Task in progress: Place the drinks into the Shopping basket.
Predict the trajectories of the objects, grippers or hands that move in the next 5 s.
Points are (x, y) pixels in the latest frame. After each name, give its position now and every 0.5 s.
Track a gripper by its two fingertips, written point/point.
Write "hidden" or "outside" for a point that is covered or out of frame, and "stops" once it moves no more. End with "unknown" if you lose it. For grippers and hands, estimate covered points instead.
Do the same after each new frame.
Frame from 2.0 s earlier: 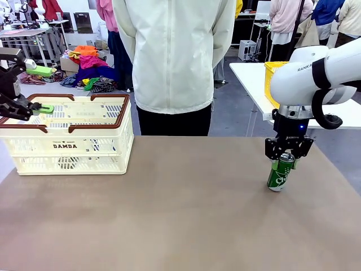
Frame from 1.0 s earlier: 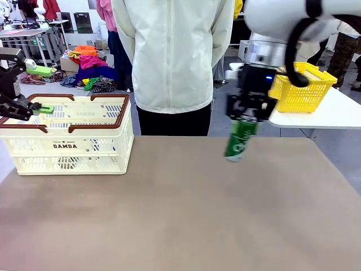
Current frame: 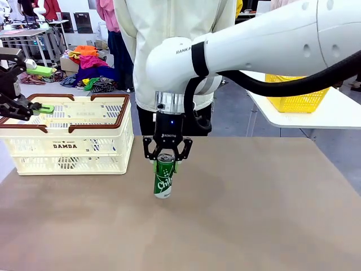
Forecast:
green soda can: (164, 176) (170, 187) stops
robot's left gripper: (51, 75)/(53, 108) (51, 75)/(53, 108) (51, 75)/(53, 108) (51, 75)/(53, 108) (51, 75)/(53, 108) (51, 75)/(53, 108) (51, 75)/(53, 108) (51, 75)/(53, 108) (61, 78)/(58, 109) (158, 134)/(126, 145) (166, 145)/(135, 148)
robot's right gripper: (174, 172)/(156, 171) (179, 182)/(162, 183) (180, 182)/(162, 182) (192, 172)/(165, 171) (221, 148)/(193, 134) (310, 146)/(299, 112) (312, 162)/(320, 132) (318, 158)/(323, 126) stops

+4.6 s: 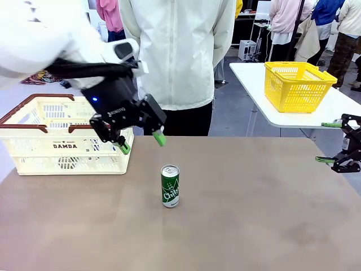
green soda can: (170, 186) (170, 186) (170, 186) (170, 186) (170, 186) (170, 186) (169, 183) (169, 174) (154, 155) (118, 121) (83, 86)
robot's left gripper: (163, 143)/(131, 150) (166, 145)/(135, 148) (181, 156)/(154, 155) (187, 169)/(159, 168) (187, 181)/(159, 179) (186, 184)/(157, 182) (181, 185)/(163, 183) (180, 186)/(163, 185) (166, 137)/(149, 137) (117, 72)/(100, 73) (92, 83)/(76, 82)

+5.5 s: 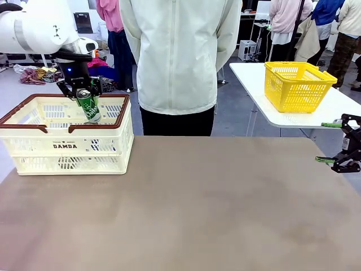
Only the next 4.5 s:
green soda can: (89, 106) (93, 121) (94, 121) (92, 126) (92, 129) (81, 144) (68, 157) (64, 160) stops
robot's left gripper: (95, 105)/(81, 105) (100, 120)/(86, 121) (101, 120)/(86, 121) (104, 118)/(84, 119) (105, 115)/(82, 117) (105, 106)/(81, 108) (98, 83)/(71, 90) (91, 107)/(75, 130) (31, 115)/(27, 146) (32, 117)/(27, 148)

